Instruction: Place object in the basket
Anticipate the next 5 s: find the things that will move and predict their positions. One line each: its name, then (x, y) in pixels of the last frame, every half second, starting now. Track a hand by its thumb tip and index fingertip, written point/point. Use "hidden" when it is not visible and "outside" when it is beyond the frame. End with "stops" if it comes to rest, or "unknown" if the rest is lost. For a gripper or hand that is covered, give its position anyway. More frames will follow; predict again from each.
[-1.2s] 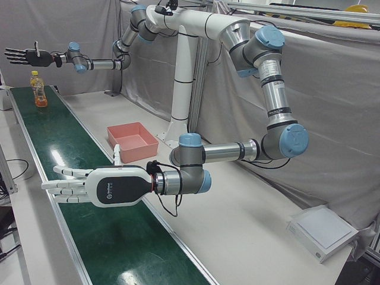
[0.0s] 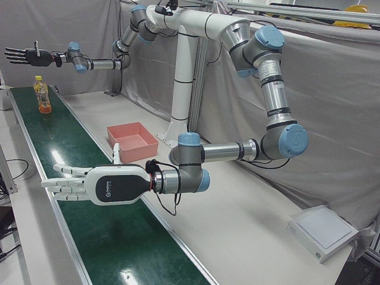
orange drink bottle with yellow cap: (42, 96) (44, 98) (46, 101) (48, 103) (49, 106) (51, 109) (54, 112) (56, 116) (58, 119) (61, 123) (63, 127)
right robot hand: (117, 144)/(54, 167) (117, 147)/(54, 171) (116, 148)/(55, 173) (116, 148)/(55, 173) (116, 148)/(55, 174) (116, 148)/(55, 174) (116, 148)/(55, 174) (114, 147)/(52, 171) (109, 143)/(48, 166) (105, 140)/(43, 161) (98, 135)/(40, 153)

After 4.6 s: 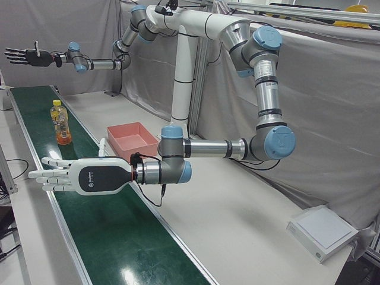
orange drink bottle with yellow cap: (61, 123) (63, 128) (66, 132) (70, 137) (73, 141) (74, 139) (81, 123) (88, 109) (104, 108) (121, 108) (128, 120)
right robot hand: (104, 140)/(42, 160) (96, 134)/(39, 151) (92, 128)/(39, 143) (91, 124)/(40, 138) (88, 123)/(43, 134) (83, 125)/(60, 130) (87, 111)/(68, 115) (93, 98)/(77, 100) (110, 99)/(95, 101) (127, 101)/(114, 101) (133, 101)/(113, 101)

